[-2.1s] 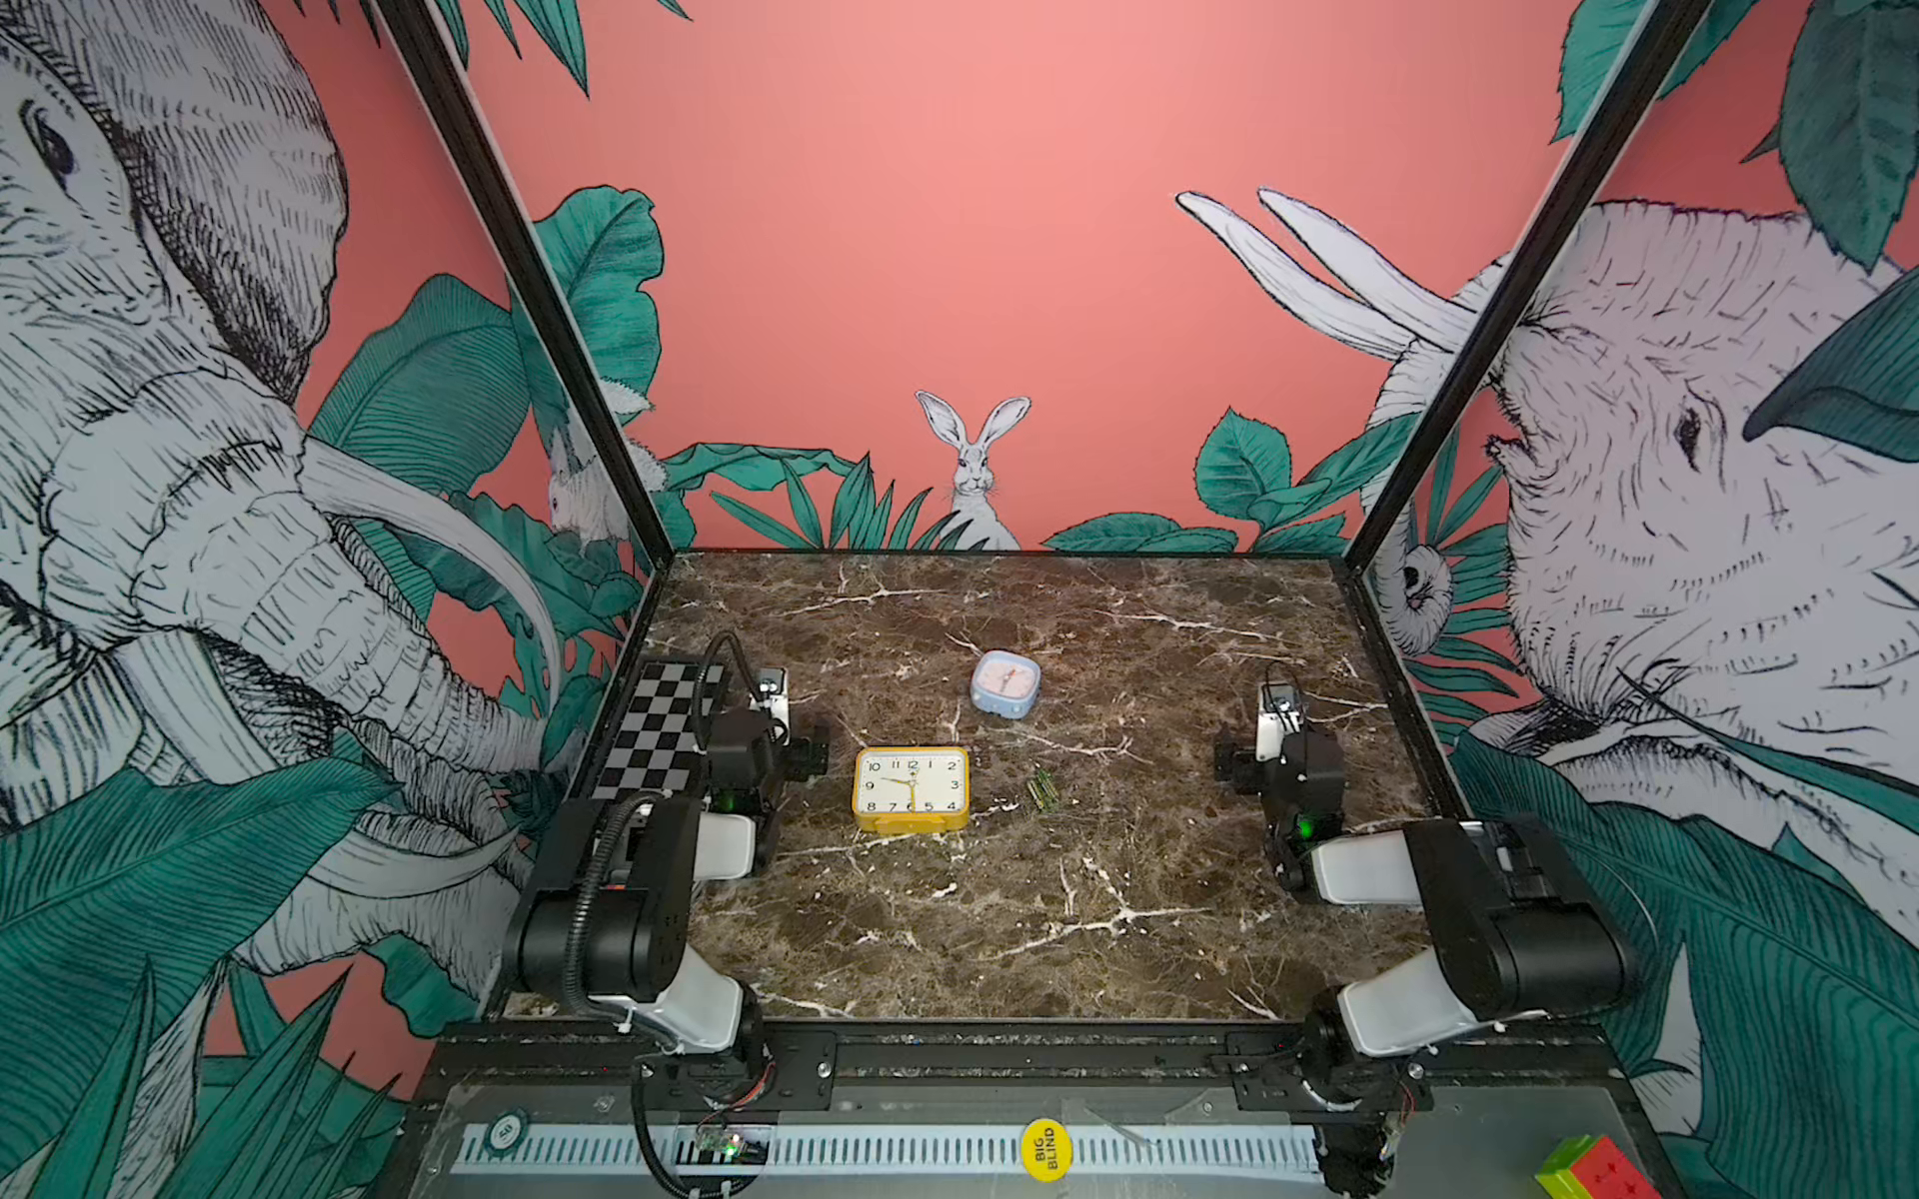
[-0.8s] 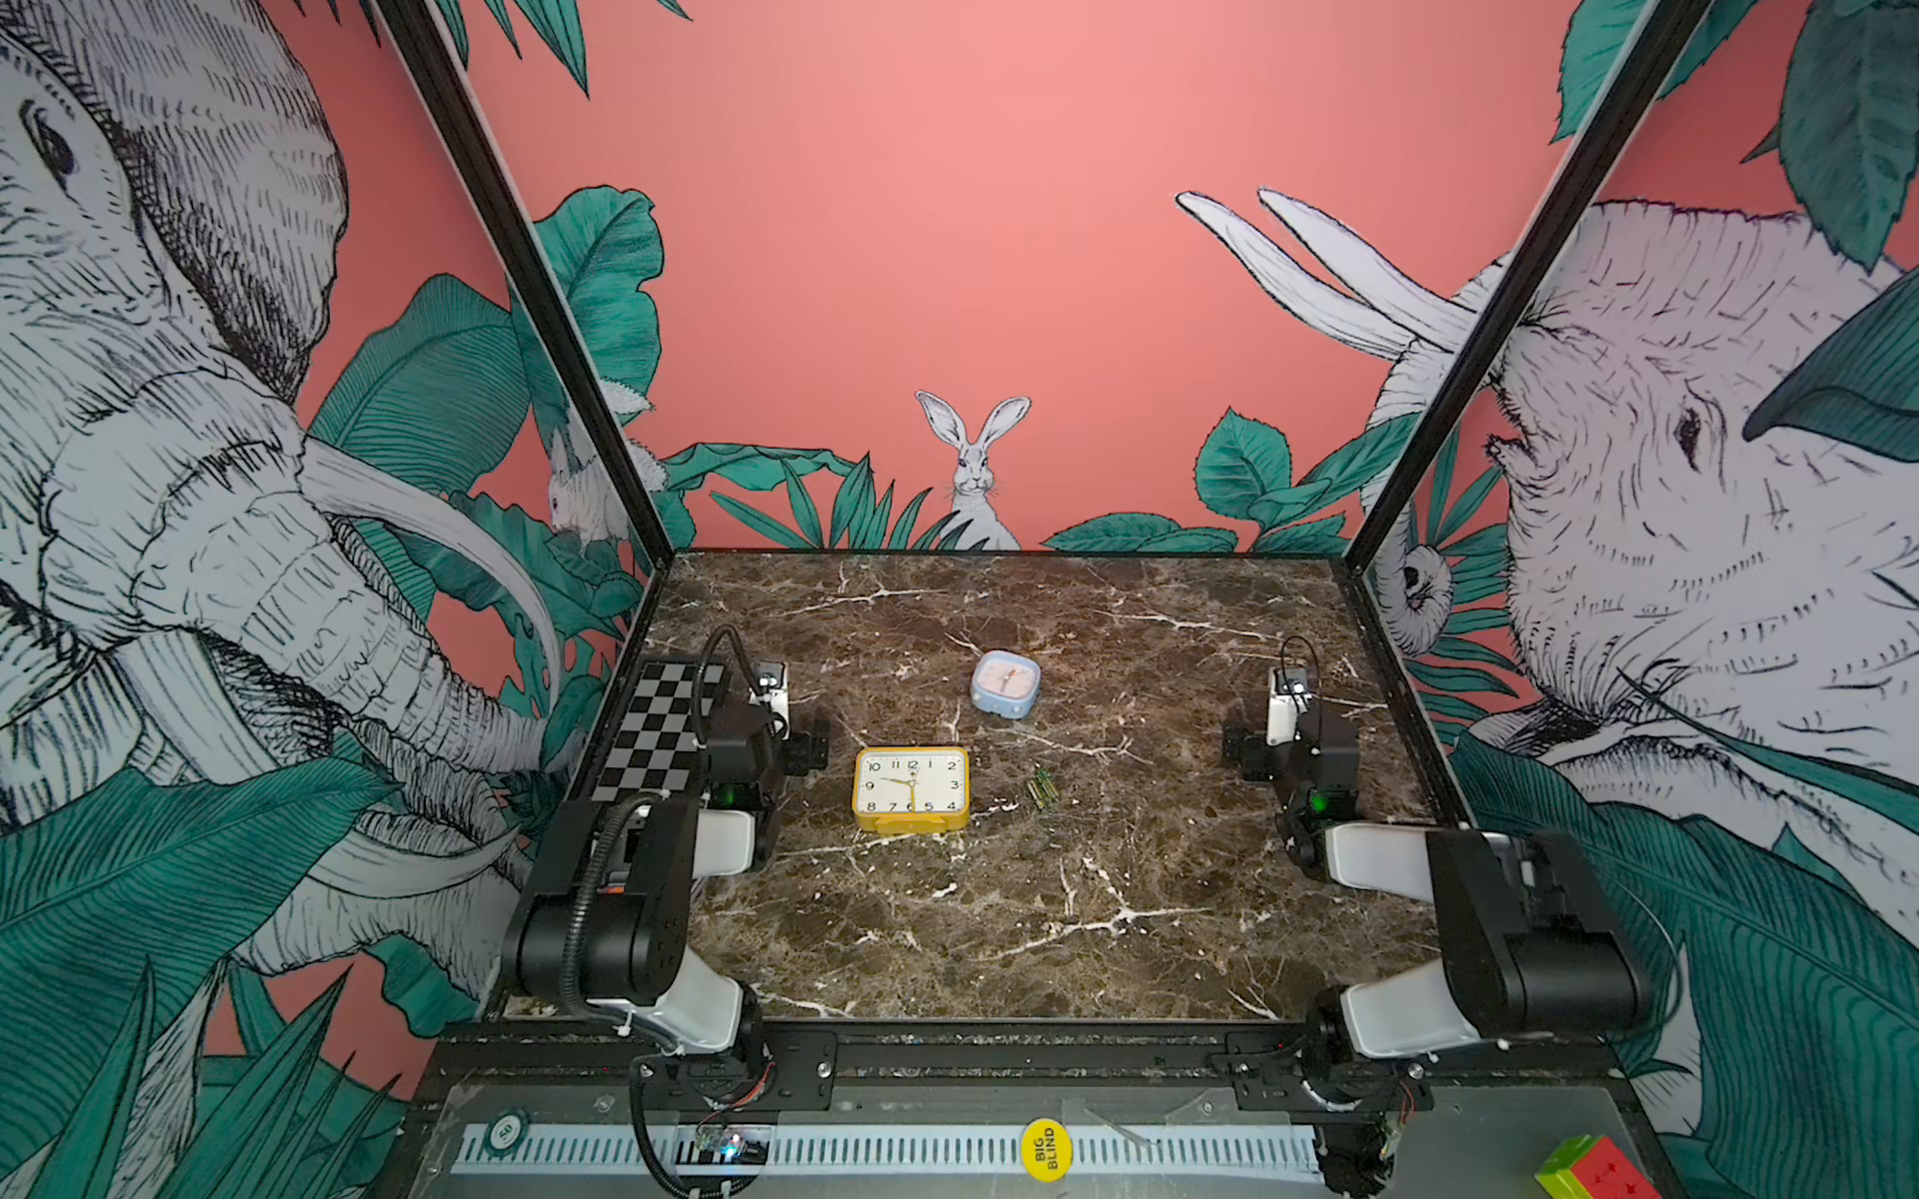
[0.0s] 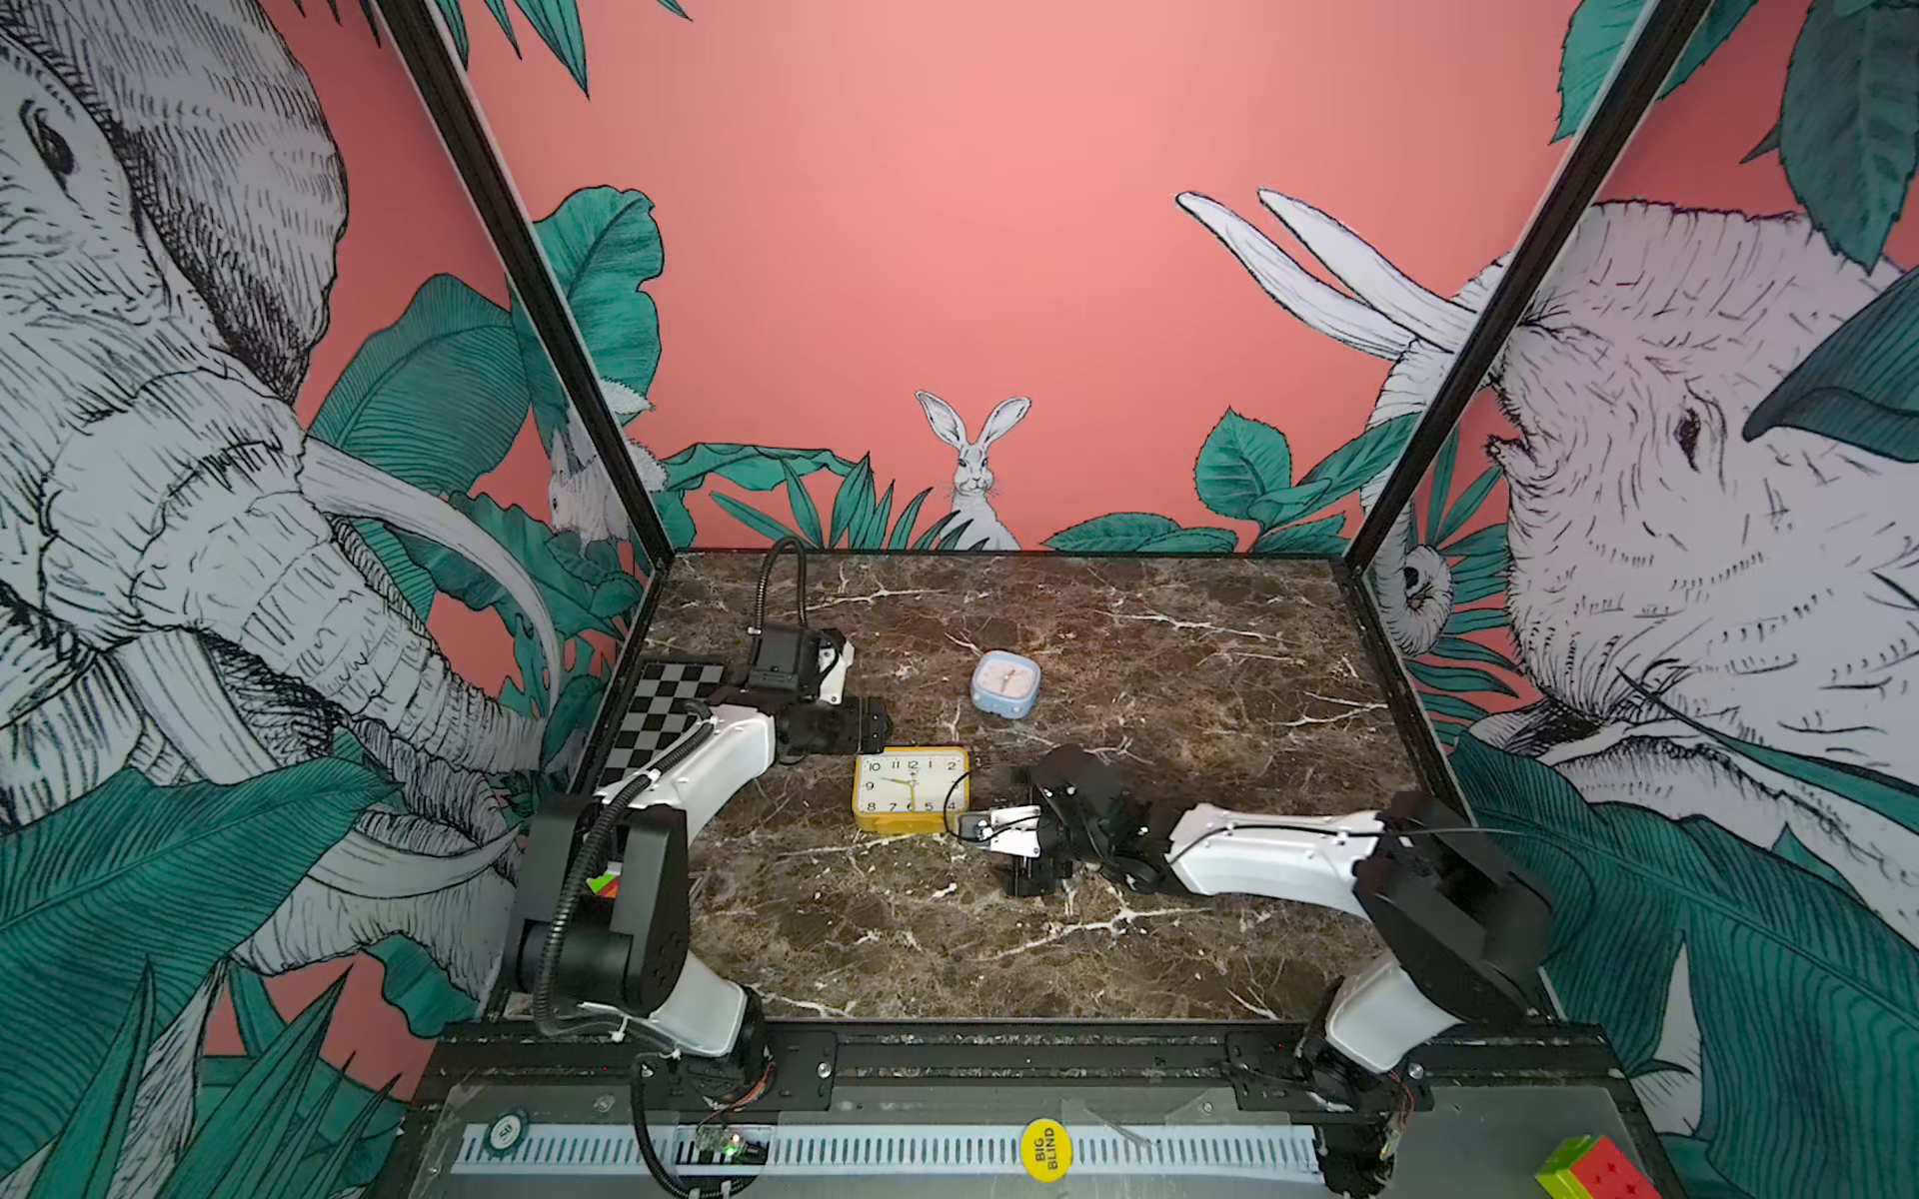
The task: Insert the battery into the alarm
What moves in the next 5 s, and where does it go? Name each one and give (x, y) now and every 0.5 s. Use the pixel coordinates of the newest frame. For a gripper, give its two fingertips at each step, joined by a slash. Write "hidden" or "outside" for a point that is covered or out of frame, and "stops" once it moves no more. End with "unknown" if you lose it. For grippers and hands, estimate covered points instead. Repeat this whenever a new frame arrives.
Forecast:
robot's left gripper: (834, 731)/(889, 727) (861, 748)/(914, 743) (877, 764)/(928, 760) (864, 772)/(910, 768) (868, 766)/(912, 763) (893, 797)/(934, 790) (868, 784)/(891, 781) (864, 800)/(869, 799) (883, 804)/(884, 804) stops
robot's right gripper: (990, 868)/(994, 791) (938, 836)/(946, 764) (976, 790)/(999, 725) (1007, 777)/(1031, 723) (1002, 767)/(1021, 728) (982, 759)/(1001, 718) (1015, 775)/(1035, 741) (997, 801)/(1006, 785) (979, 799)/(980, 797) (964, 772)/(965, 771) (1001, 772)/(1003, 771)

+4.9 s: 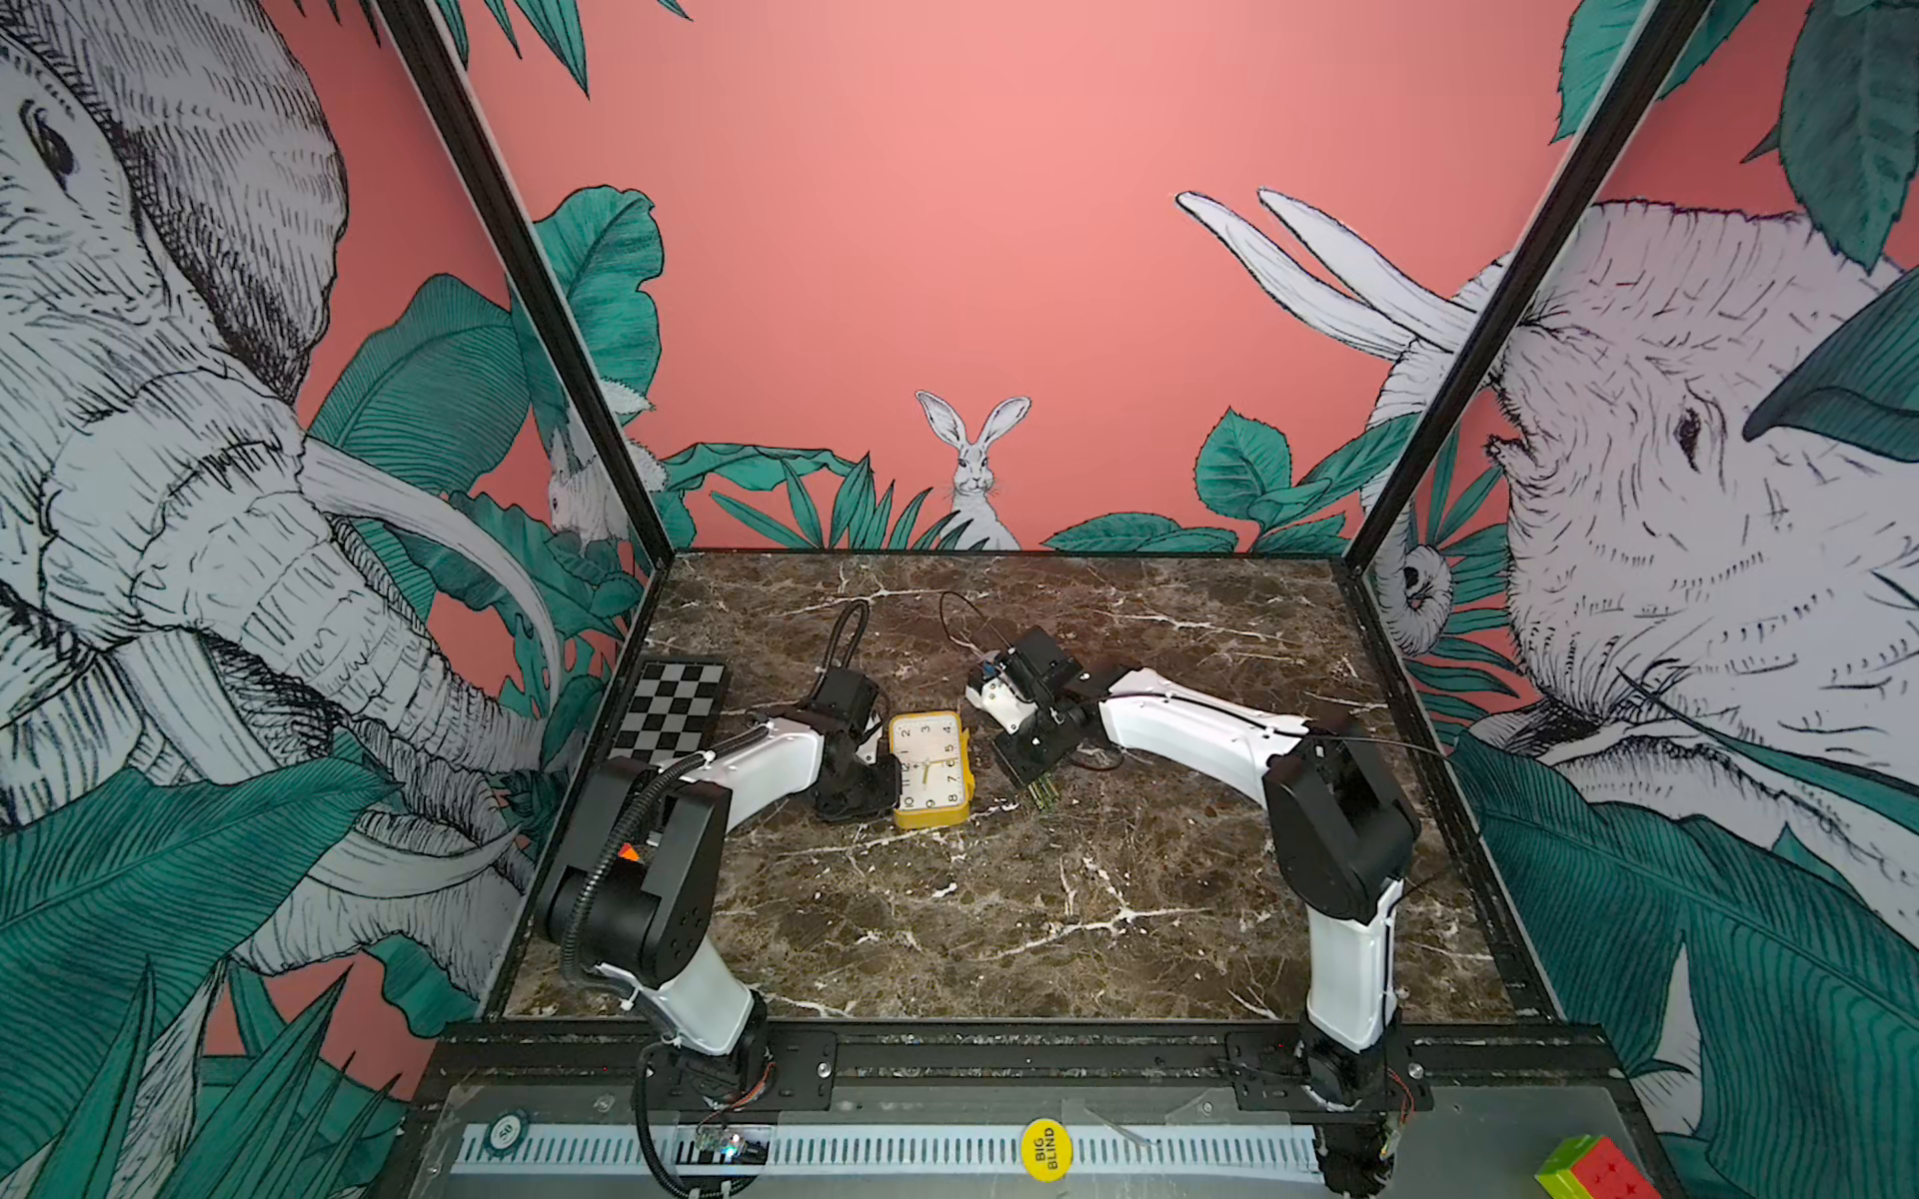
robot's right gripper: (1000, 770)/(1002, 769) (986, 790)/(987, 789) (975, 793)/(975, 793) (966, 785)/(966, 785) (977, 762)/(977, 762) (980, 762)/(980, 762) (964, 773)/(964, 773) (965, 783)/(965, 783) (962, 772)/(962, 772) (940, 757)/(940, 757) (928, 762)/(928, 762)

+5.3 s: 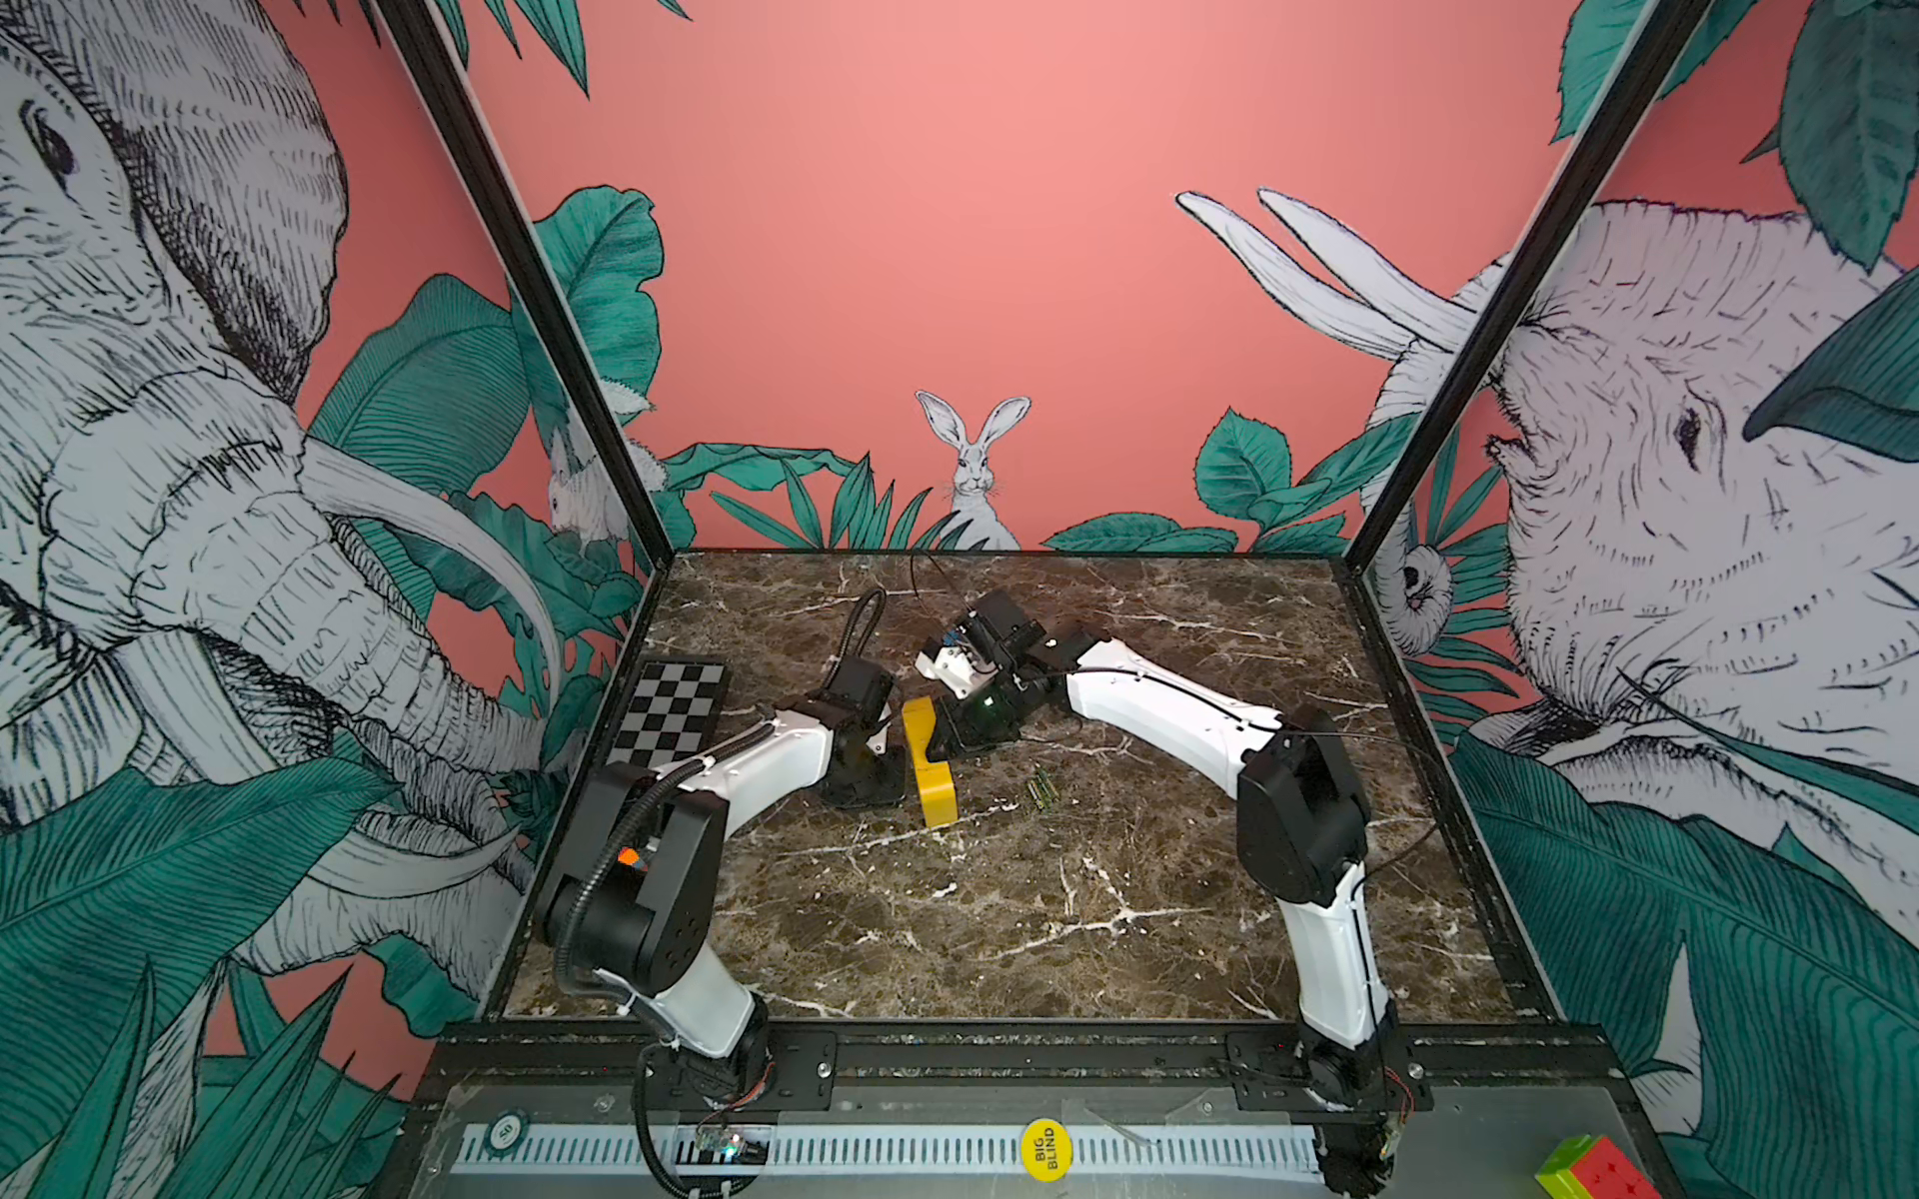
yellow alarm clock: (930, 761) (930, 761) (930, 761) (930, 761) (927, 764) (946, 764) (960, 766) (965, 777) stops
robot's left gripper: (885, 799)/(901, 797) (862, 731)/(915, 726) (891, 752)/(942, 753) (900, 743)/(951, 745) (914, 756)/(948, 758) (930, 758)/(958, 756) (943, 758)/(966, 749) (924, 789)/(955, 777) (903, 800)/(943, 788) (917, 725)/(958, 722) (933, 738)/(969, 736)
robot's right gripper: (927, 758)/(927, 758) (969, 719)/(1000, 713) (1037, 746)/(1076, 743) (1035, 748)/(1072, 745) (1040, 756)/(1077, 754) (1040, 756)/(1077, 754) (1040, 756)/(1075, 754) (1021, 772)/(1057, 764) (1007, 817)/(1034, 779) (1000, 843)/(1019, 781) (994, 825)/(1016, 764)

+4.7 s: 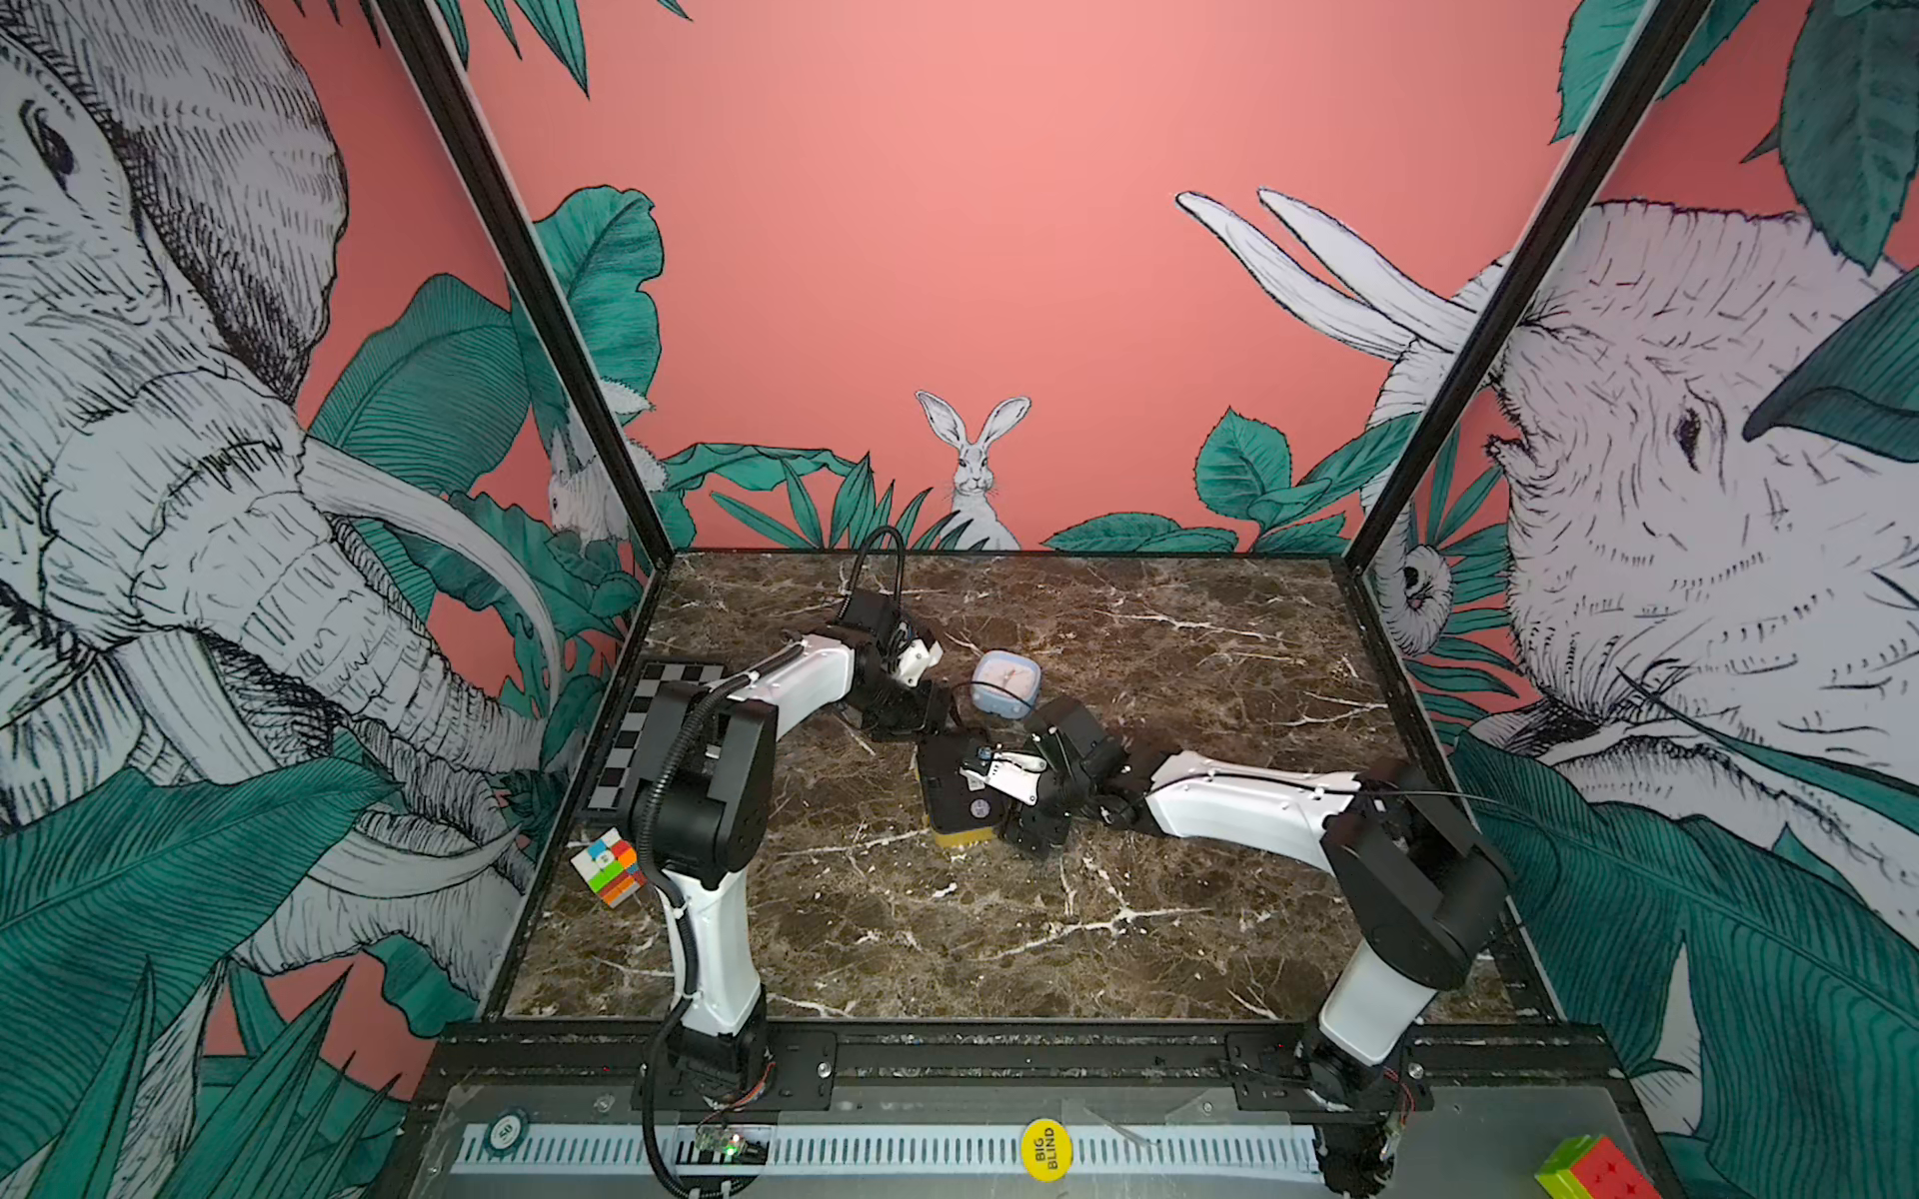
robot's left gripper: (926, 737)/(964, 734) (929, 750)/(965, 748) (939, 707)/(974, 707) (933, 721)/(966, 722) (898, 747)/(934, 746) (864, 786)/(906, 781) (880, 716)/(921, 715) (893, 747)/(930, 746) (889, 790)/(926, 783) (911, 801)/(945, 789) (911, 818)/(946, 805)
robot's right gripper: (994, 832)/(1015, 770) (994, 824)/(1016, 763) (986, 833)/(1000, 776) (979, 827)/(991, 775) (990, 812)/(1007, 758) (992, 767)/(1020, 715) (987, 821)/(1003, 757) (978, 806)/(1000, 744) (977, 753)/(1010, 699) (957, 739)/(995, 691) (996, 734)/(1040, 691)

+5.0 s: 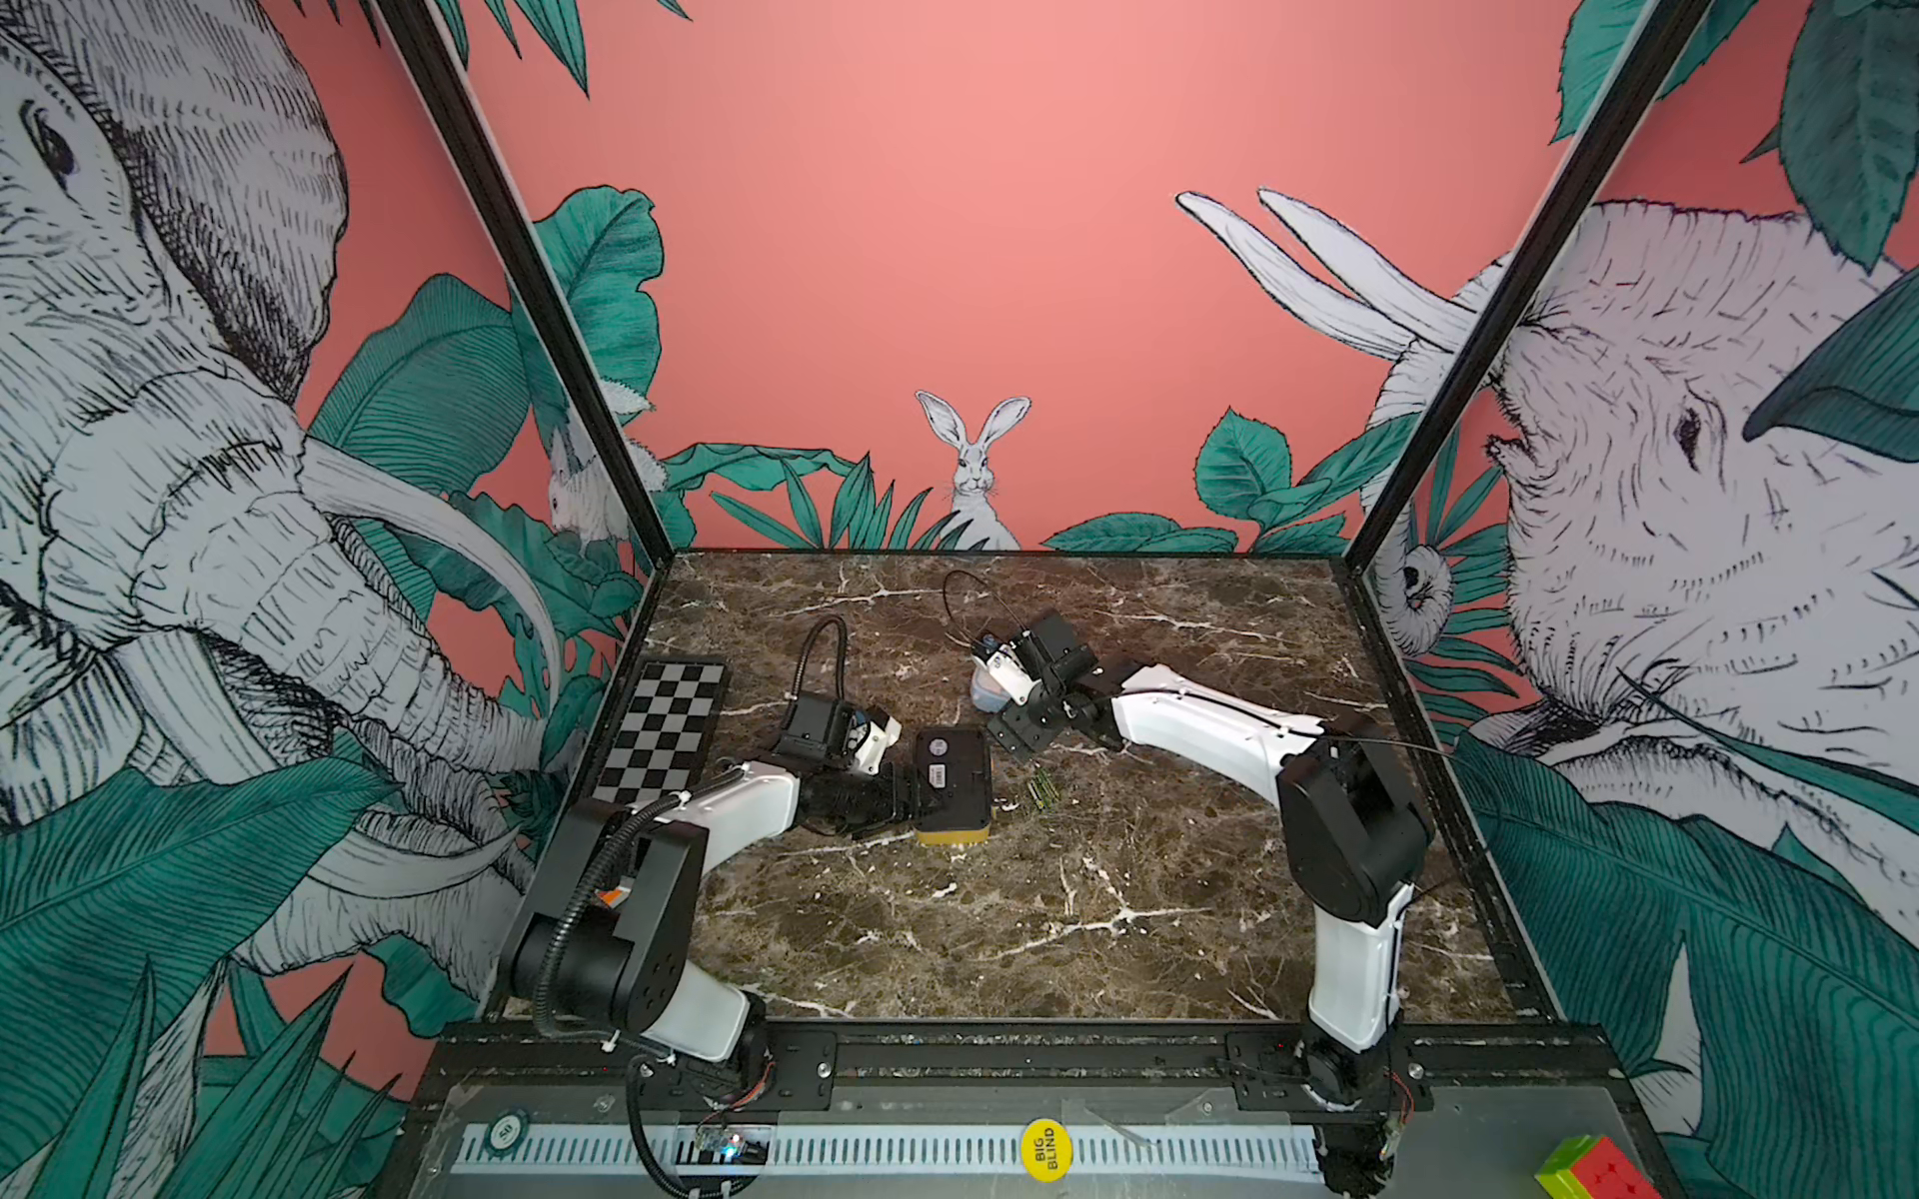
robot's left gripper: (911, 818)/(946, 805) (924, 823)/(960, 812) (891, 778)/(931, 768) (893, 787)/(928, 773) (901, 789)/(923, 779) (903, 792)/(923, 783) stops
robot's right gripper: (996, 734)/(1040, 691) (992, 753)/(1034, 713) (995, 731)/(1039, 715) (947, 765)/(988, 760) (944, 774)/(978, 771) (947, 772)/(976, 771) (947, 774)/(976, 773) (947, 771)/(972, 775) (952, 765)/(970, 772) (942, 763)/(958, 768) (961, 767)/(983, 769)

